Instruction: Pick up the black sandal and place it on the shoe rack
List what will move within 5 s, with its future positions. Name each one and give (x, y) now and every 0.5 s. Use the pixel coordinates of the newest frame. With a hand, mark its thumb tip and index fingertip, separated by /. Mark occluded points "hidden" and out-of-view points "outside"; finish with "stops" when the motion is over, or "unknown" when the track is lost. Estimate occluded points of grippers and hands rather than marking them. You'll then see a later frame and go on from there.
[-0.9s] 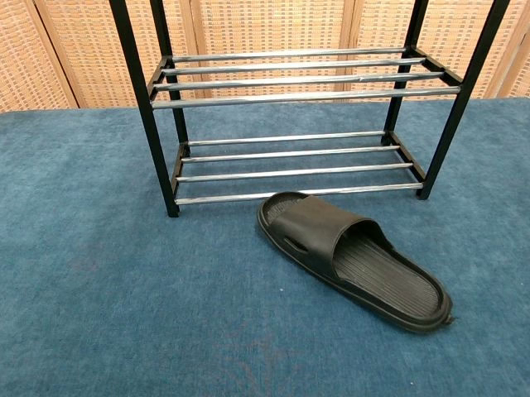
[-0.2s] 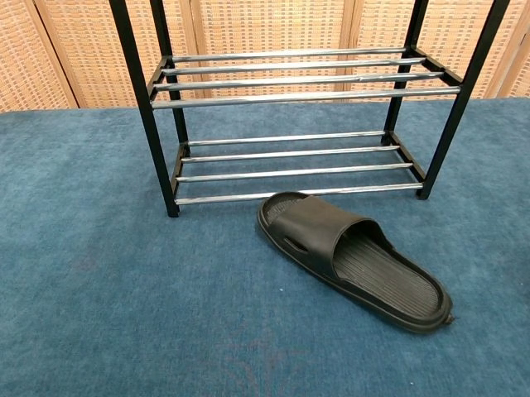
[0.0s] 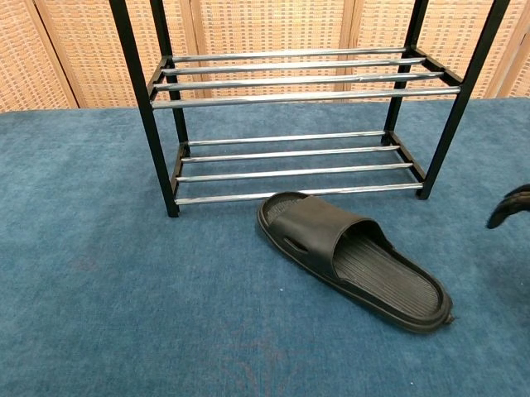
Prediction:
black sandal: (352, 261) (352, 261) (340, 268) (313, 280) (308, 282) (308, 282) (308, 282) (308, 282) (308, 282) (318, 290) (342, 276)
five-fingered robot hand: (528, 233)/(491, 225) (508, 255)/(455, 261) (470, 296)/(420, 308) (371, 332)/(334, 342) (339, 343)/(275, 320) (383, 330)/(262, 301) (387, 319)/(267, 313) (374, 318)/(269, 333) (361, 322)/(268, 348) (366, 330)/(287, 358) (394, 329)/(314, 352)

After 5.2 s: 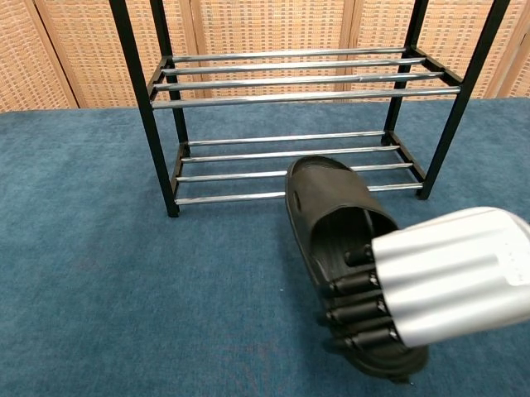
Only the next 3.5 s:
black sandal: (354, 265) (393, 261) (380, 115) (360, 72) (363, 49) (365, 40) (369, 40) (376, 65)
five-fingered robot hand: (411, 326)/(326, 346) (480, 347)/(378, 365) (441, 181)/(339, 190) (410, 134)/(316, 136) (400, 102)/(316, 99) (401, 86)/(320, 83) (412, 84)/(323, 76) (472, 71)/(344, 44)

